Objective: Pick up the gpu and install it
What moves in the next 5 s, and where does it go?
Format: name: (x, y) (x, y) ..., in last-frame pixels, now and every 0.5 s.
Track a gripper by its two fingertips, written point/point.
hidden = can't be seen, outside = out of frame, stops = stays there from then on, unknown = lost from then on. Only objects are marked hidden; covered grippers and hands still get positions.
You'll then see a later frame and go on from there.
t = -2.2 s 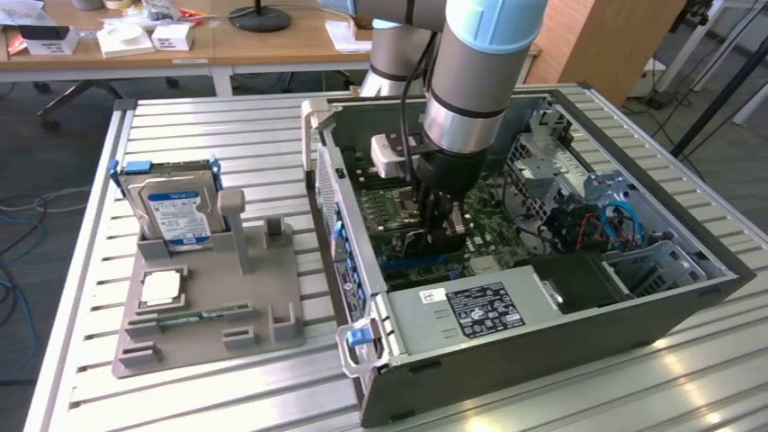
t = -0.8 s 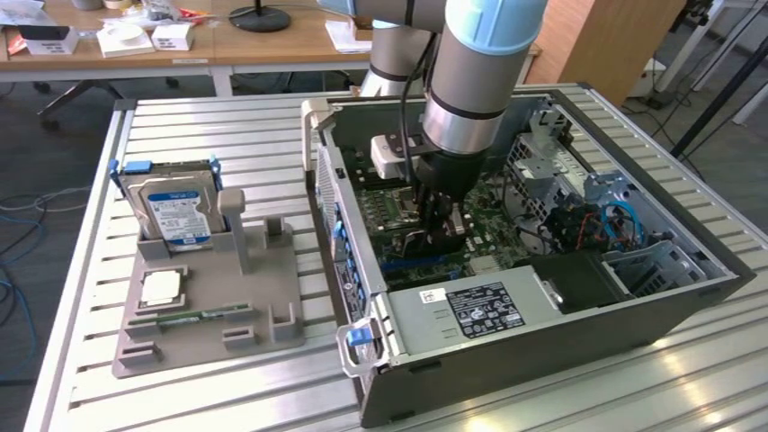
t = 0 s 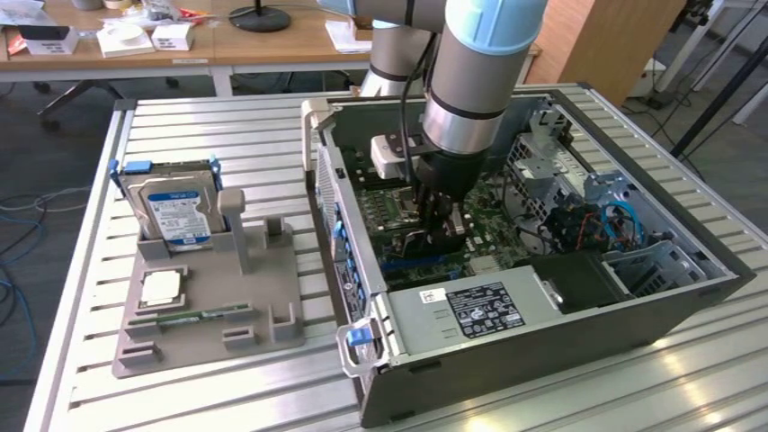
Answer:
gripper: (423, 239)/(427, 249) (423, 239)/(427, 249) (422, 237)/(428, 251) (422, 237)/(428, 251) (423, 234)/(429, 248) (424, 228)/(431, 242) (427, 218)/(434, 232) (430, 206)/(437, 220) (433, 195)/(440, 209) (436, 183)/(444, 197) (439, 171)/(447, 185)

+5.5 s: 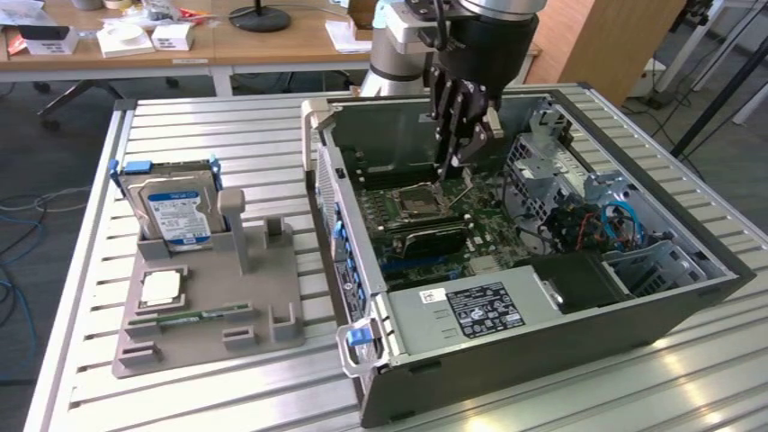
gripper: (441, 165)/(449, 179) (441, 165)/(449, 179) (441, 165)/(449, 179) (441, 166)/(449, 179) (445, 172)/(445, 172) (445, 172)/(445, 172) (444, 174)/(444, 174) (442, 180)/(442, 180) (441, 185)/(441, 185) (440, 191)/(440, 191) (438, 196)/(438, 196)

